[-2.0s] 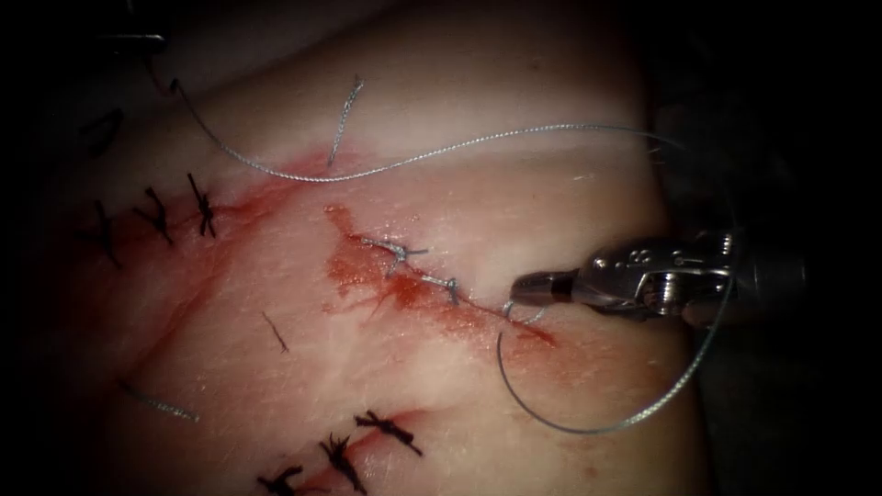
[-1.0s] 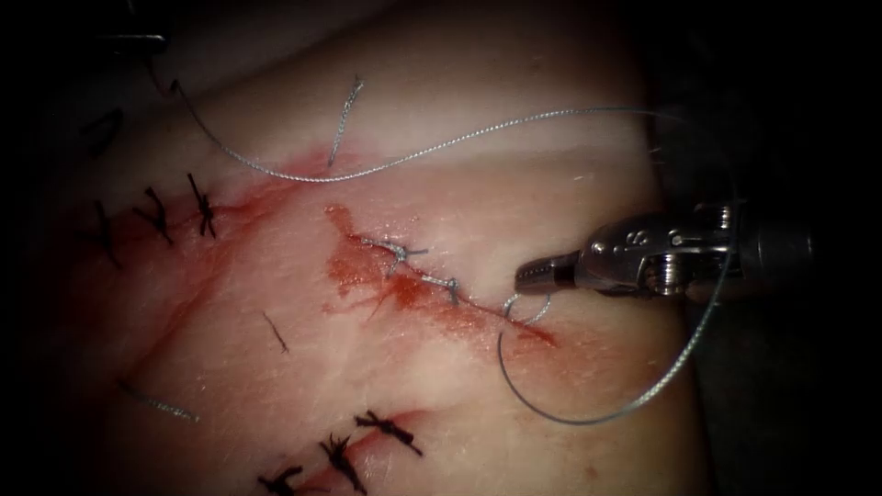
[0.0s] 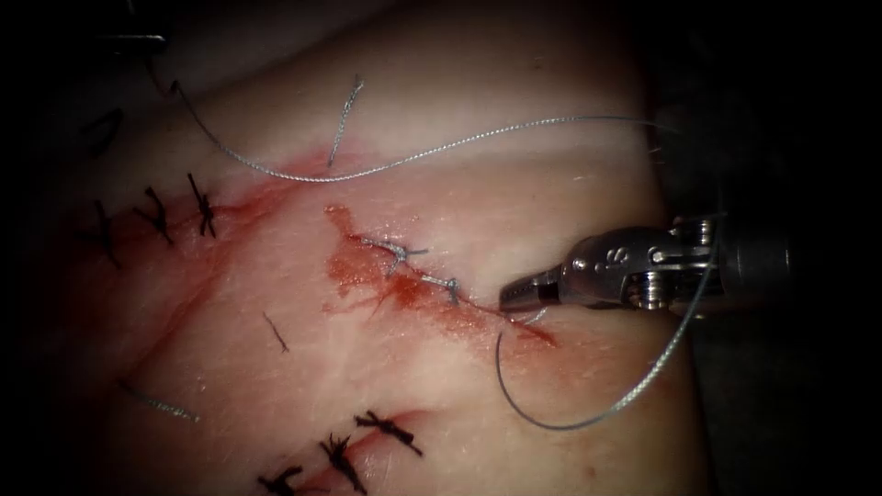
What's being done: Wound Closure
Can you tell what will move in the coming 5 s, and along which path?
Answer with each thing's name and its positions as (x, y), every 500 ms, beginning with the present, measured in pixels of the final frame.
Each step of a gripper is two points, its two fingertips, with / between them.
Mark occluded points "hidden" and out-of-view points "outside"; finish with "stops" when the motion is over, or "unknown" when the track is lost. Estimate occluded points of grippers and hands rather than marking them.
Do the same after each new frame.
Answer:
braided grey suture thread: (518, 237) (519, 230) (518, 227) (518, 227) (518, 225) (515, 222) (513, 219) (511, 218) stops
right gripper: (500, 295)/(503, 307) (507, 282)/(512, 315) (514, 286)/(517, 297) (516, 287)/(520, 301) (514, 282)/(519, 307) (506, 278)/(510, 297) (498, 274)/(502, 287) (488, 257)/(490, 270) (481, 252)/(485, 264) (484, 259)/(491, 269) (492, 258)/(505, 277)

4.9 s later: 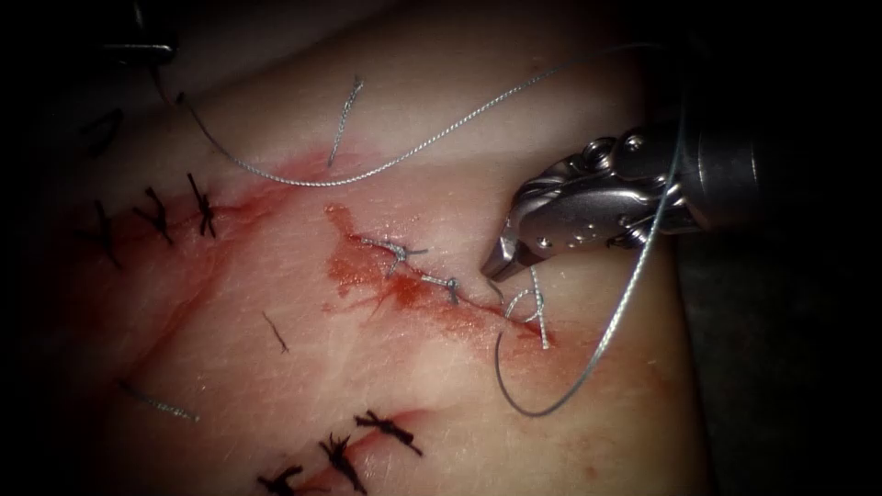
curved suture needle: (150, 54) (150, 55) (153, 57) (154, 58) (157, 60) (178, 94) (185, 104) (186, 106) (186, 106) (182, 101) (164, 85)
braided grey suture thread: (504, 215) (513, 220) (528, 239) (535, 248) (532, 239) (545, 226) (553, 234) (556, 241) (549, 230) (539, 213) (535, 236)
left gripper: (174, 50)/(172, 59) (174, 51)/(172, 61) (178, 53)/(176, 63) (179, 55)/(178, 64) (181, 56)/(179, 66) (207, 95)/(202, 110) (215, 109)/(210, 126) (216, 113)/(211, 129) (217, 111)/(211, 128) (214, 106)/(208, 122) (193, 90)/(187, 106)
right gripper: (484, 270)/(492, 278) (525, 208)/(557, 273) (536, 242)/(519, 286) (529, 263)/(516, 279) (509, 244)/(507, 255) (530, 184)/(520, 243) (547, 240)/(543, 313) (523, 309)/(529, 378) (483, 315)/(489, 362) (489, 341)/(491, 359) (524, 336)/(528, 385)

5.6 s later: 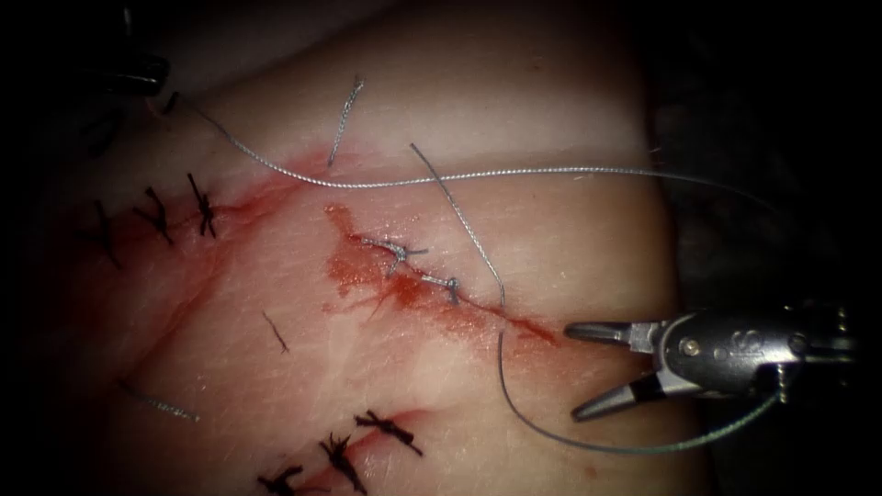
curved suture needle: (142, 66) hidden hidden hidden hidden hidden hidden hidden hidden (149, 306) (149, 306)
braided grey suture thread: (529, 263) (551, 229) (549, 226) (542, 239) (524, 245) (525, 250) (525, 251) (506, 247) (487, 243) (475, 241) (475, 241)
left gripper: (168, 70)/(161, 87) (160, 29)/(157, 43) (146, 7)/(143, 19) (148, 9)/(146, 23) (150, 11)/(147, 25) (148, 11)/(145, 25) (157, 28)/(152, 49) (195, 80)/(180, 129) (233, 132)/(209, 210) (367, 188)/(354, 243) (567, 139)/(511, 242)
right gripper: (565, 331)/(573, 416) (535, 291)/(536, 368) (492, 292)/(492, 365) (485, 320)/(485, 361) (479, 340)/(479, 352) (481, 351)/(481, 363) (494, 364)/(493, 380) (551, 358)/(549, 395) (608, 352)/(605, 410) (646, 348)/(643, 417) (648, 347)/(643, 416)

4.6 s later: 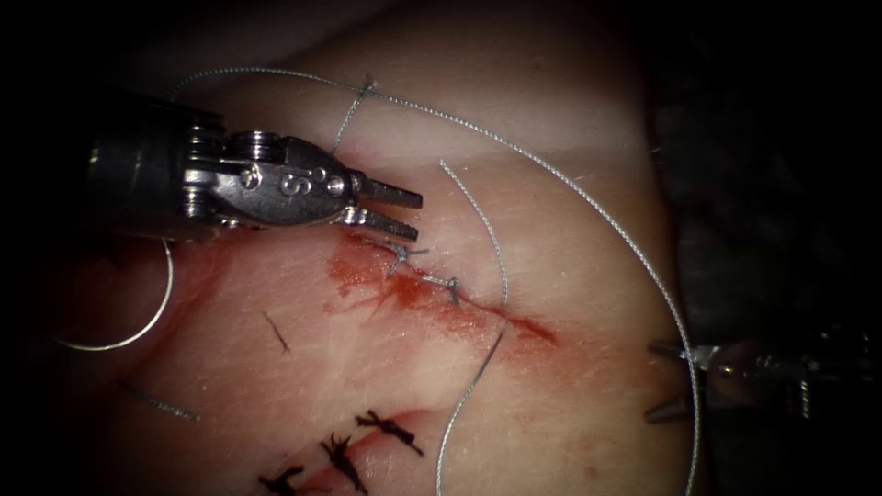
braided grey suture thread: (475, 241) (475, 241) (475, 241) (483, 251) (490, 260) (475, 285) (458, 271) (462, 244) (452, 263) (444, 236) (449, 221)
left gripper: (422, 201)/(418, 236) (604, 124)/(535, 244) (649, 175)/(599, 238) (571, 150)/(543, 191) (492, 125)/(487, 143) (401, 220)/(400, 234) (400, 303)/(394, 317) (455, 207)/(449, 225) (395, 263)/(391, 277) (400, 288)/(394, 300) (394, 198)/(391, 214)
right gripper: (648, 347)/(645, 416) (648, 347)/(642, 416) (652, 347)/(648, 416) (637, 314)/(635, 356) (623, 281)/(623, 296) (489, 251)/(487, 263) (461, 201)/(457, 214) (405, 327)/(408, 340) (402, 266)/(401, 280) (431, 178)/(426, 192) (464, 225)/(461, 239)

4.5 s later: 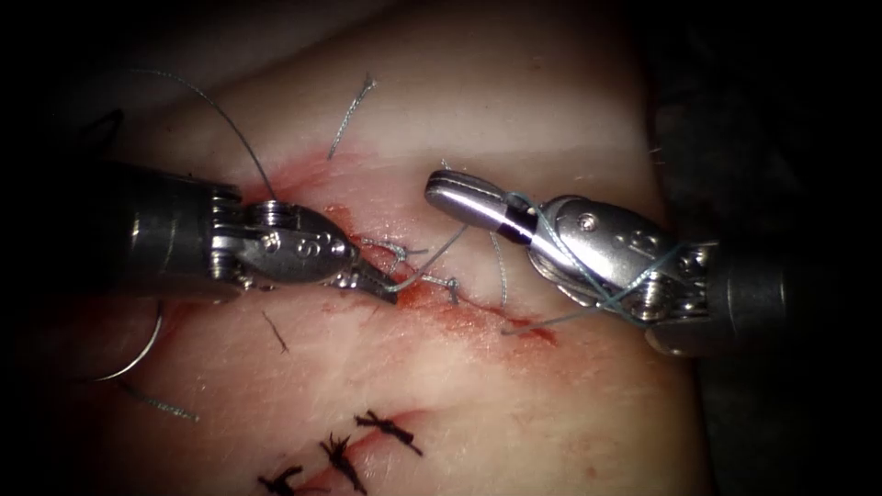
braided grey suture thread: (444, 236) (449, 221) (455, 207) (436, 176) (437, 166) (433, 194) (459, 212) (471, 203) (447, 213) (441, 212) (438, 207)
left gripper: (400, 288)/(394, 300) (394, 198)/(391, 214) (389, 109)/(389, 127) (347, 36)/(347, 51) (396, 12)/(397, 24) (423, 127)/(423, 141) (442, 226)/(439, 240) (357, 162)/(355, 178) (299, 230)/(296, 247) (323, 237)/(320, 253) (367, 229)/(364, 244)
right gripper: (431, 178)/(426, 192) (464, 225)/(461, 239) (496, 273)/(496, 287) (516, 258)/(516, 273) (459, 270)/(461, 285) (444, 242)/(445, 257) (453, 201)/(453, 217) (507, 176)/(505, 191) (525, 131)/(521, 145) (501, 142)/(497, 156) (466, 167)/(463, 181)

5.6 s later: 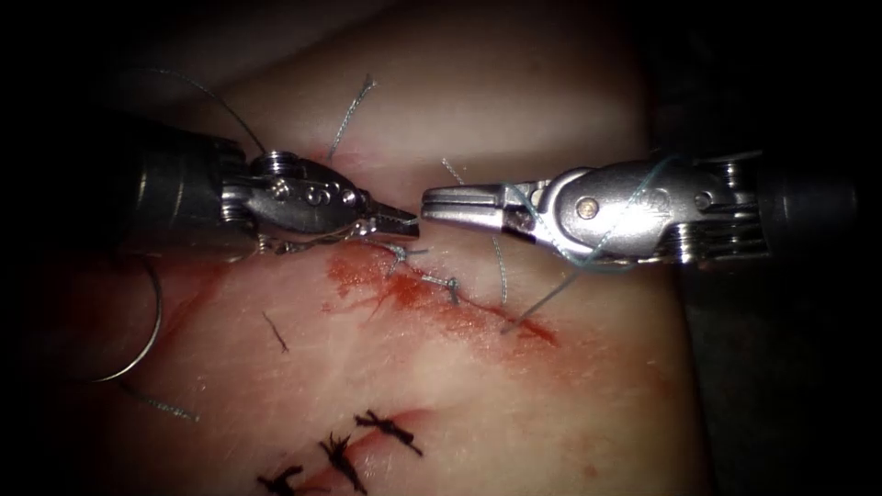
curved suture needle: (146, 317) (146, 317) (146, 317) (146, 317) (146, 317) (143, 321) (141, 325) (140, 328) (141, 327) (125, 329) (118, 332)
braided grey suture thread: (436, 203) (437, 200) (439, 197) (441, 194) (436, 189) (433, 188) (431, 188) (429, 185) (426, 179) (407, 192) (397, 195)
left gripper: (420, 219)/(418, 233) (441, 237)/(439, 252) (463, 256)/(460, 270) (484, 274)/(481, 289) (487, 276)/(484, 291) (475, 269)/(472, 284) (464, 262)/(460, 277) (453, 254)/(449, 270) (441, 247)/(438, 262) (333, 187)/(329, 201) (304, 158)/(299, 172)
right gripper: (425, 197)/(423, 211) (452, 186)/(441, 207) (479, 175)/(460, 203) (506, 164)/(478, 200) (491, 171)/(458, 218) (485, 174)/(452, 219) (480, 177)/(446, 221) (473, 181)/(448, 214) (464, 185)/(460, 194) (463, 198)/(459, 208) (471, 202)/(467, 212)

